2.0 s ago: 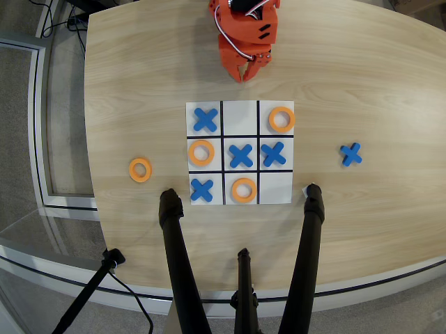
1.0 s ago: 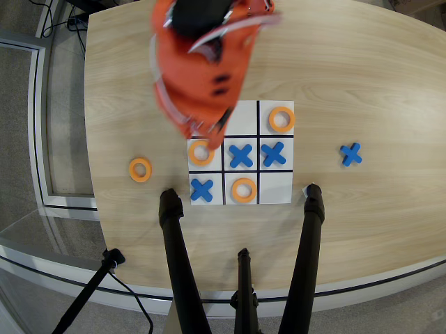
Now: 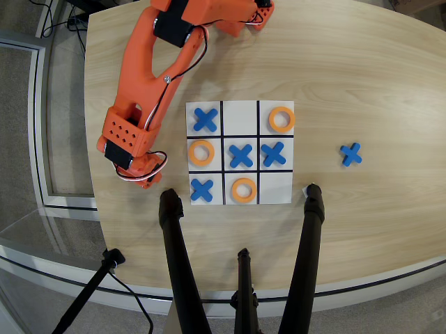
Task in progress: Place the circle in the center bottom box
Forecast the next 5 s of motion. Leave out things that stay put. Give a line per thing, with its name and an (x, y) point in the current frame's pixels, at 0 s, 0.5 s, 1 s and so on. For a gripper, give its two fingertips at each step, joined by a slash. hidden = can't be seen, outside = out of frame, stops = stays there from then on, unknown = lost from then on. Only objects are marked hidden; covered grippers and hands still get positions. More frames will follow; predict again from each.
gripper: (143, 167)/(152, 174) (145, 176)/(154, 182) (142, 174)/(152, 181) (144, 157)/(155, 164) (158, 166)/(168, 174) (134, 167)/(144, 175) (152, 154)/(161, 163) (154, 157)/(163, 165) (154, 158)/(155, 159) (139, 180)/(141, 182) (229, 130)/(231, 131)

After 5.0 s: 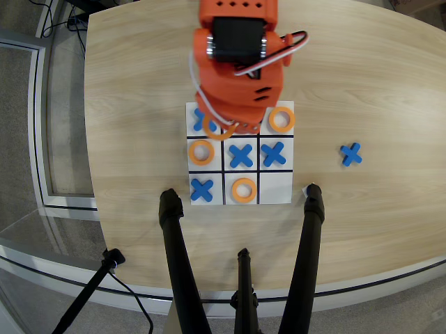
orange ring: (220, 124) (239, 115) (237, 115) (240, 116) (242, 115) (242, 115) (240, 117) (239, 118) hidden (240, 117) (240, 117)
gripper: (229, 130)/(231, 131) (250, 118)/(252, 119) (247, 118)/(249, 119) (250, 118)/(252, 119) (251, 118)/(254, 118) (251, 117)/(253, 117) (249, 117)/(251, 118) (247, 116)/(255, 118) (250, 139)/(263, 143) (242, 86)/(256, 87) (222, 76)/(223, 76)

